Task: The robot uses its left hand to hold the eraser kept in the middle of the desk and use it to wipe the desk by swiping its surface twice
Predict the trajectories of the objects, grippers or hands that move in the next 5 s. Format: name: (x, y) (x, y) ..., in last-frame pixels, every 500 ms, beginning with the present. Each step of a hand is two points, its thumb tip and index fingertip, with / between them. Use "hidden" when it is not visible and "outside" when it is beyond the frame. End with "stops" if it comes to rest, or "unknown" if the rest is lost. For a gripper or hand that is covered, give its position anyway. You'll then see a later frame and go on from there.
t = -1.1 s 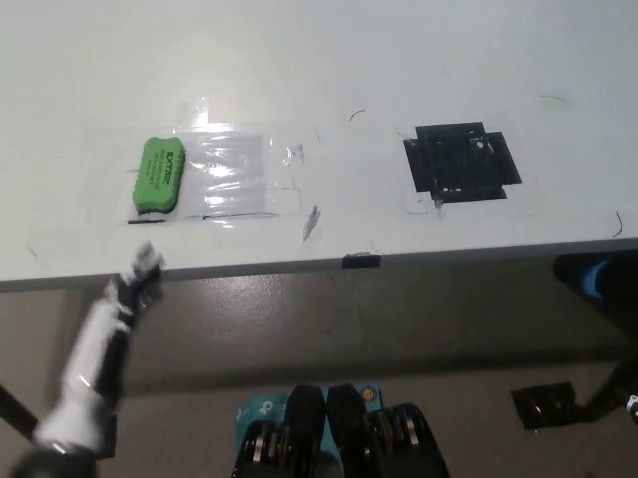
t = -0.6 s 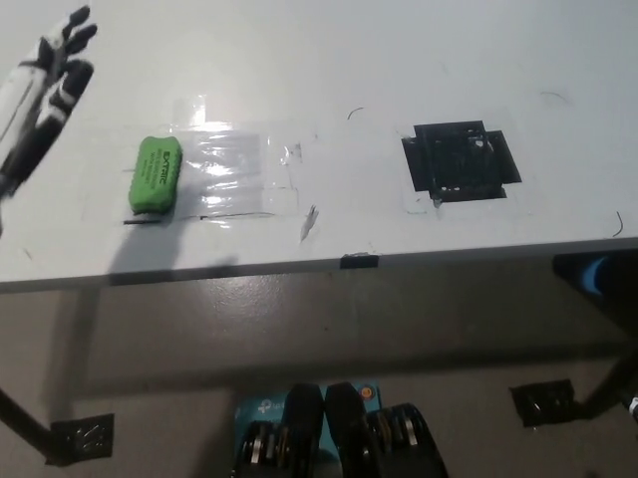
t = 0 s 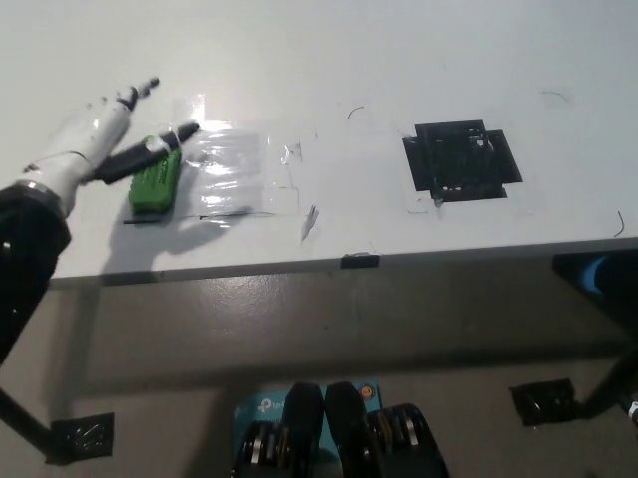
green eraser: (157, 175) (157, 175) (157, 175) (157, 175) (157, 175) (165, 175) (171, 175) (177, 171) (262, 173) (406, 191) (431, 193)
left hand: (196, 125)/(157, 81) (201, 207)/(157, 150) (172, 217)/(139, 143) (196, 209)/(164, 126) (205, 217)/(163, 151) (224, 232)/(185, 170) (238, 232)/(194, 176) (252, 221)/(202, 170) (340, 223)/(291, 177) (482, 259)/(429, 196) (504, 271)/(457, 203)
right hand: outside outside outside outside outside (623, 380)/(636, 370) (619, 372)/(636, 361) (615, 365)/(636, 355) (607, 355)/(636, 344) (608, 350)/(636, 339) (608, 345)/(636, 335)

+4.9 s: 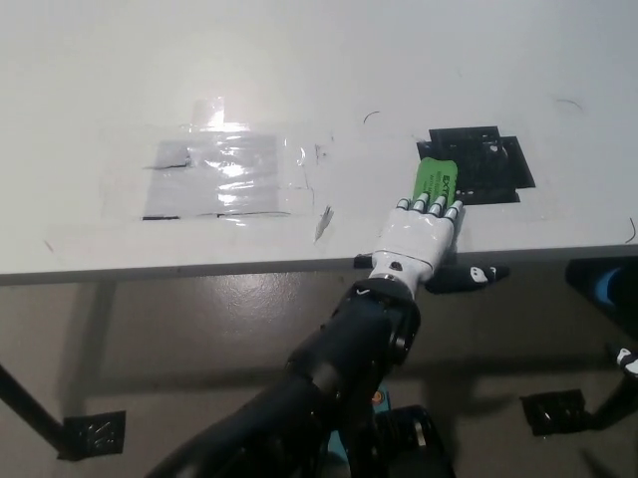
green eraser: (434, 194) (400, 187) (290, 173) (209, 178) (176, 185) (162, 187) stops
left hand: (507, 272)/(460, 204) (470, 261)/(424, 196) (361, 225)/(312, 173) (282, 219)/(226, 176) (251, 226)/(193, 182) (231, 224)/(176, 179) (215, 179)/(166, 125) (218, 203)/(168, 140) (235, 353)/(187, 290) (204, 377)/(168, 350) (168, 353)/(155, 353)
right hand: (608, 347)/(636, 336) (608, 342)/(636, 332) (618, 345)/(636, 335) (621, 349)/(636, 339) outside outside outside outside outside outside outside

